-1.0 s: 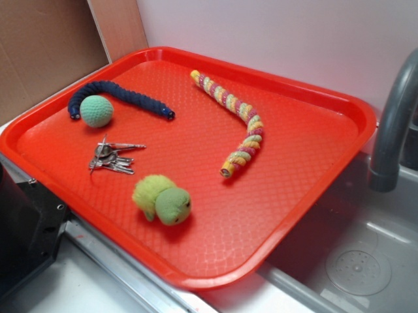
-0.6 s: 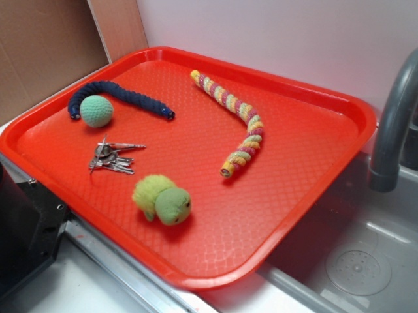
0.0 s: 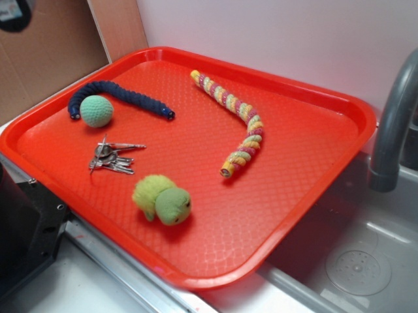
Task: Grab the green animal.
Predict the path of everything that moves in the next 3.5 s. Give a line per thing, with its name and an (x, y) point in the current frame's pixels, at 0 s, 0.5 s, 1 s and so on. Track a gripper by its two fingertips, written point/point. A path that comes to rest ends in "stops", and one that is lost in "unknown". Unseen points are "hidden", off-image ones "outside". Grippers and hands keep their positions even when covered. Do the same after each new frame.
green plush animal: (162, 200) (162, 200) (162, 200) (162, 200) (168, 199) (173, 186) (153, 131) (146, 57)
robot's right gripper: outside/(37, 18) (118, 37)/(78, 71) (159, 84)/(114, 118) (177, 138)/(127, 173) (196, 179)/(151, 215) (207, 194)/(171, 224) (176, 141)/(157, 167) (150, 57)/(152, 77)

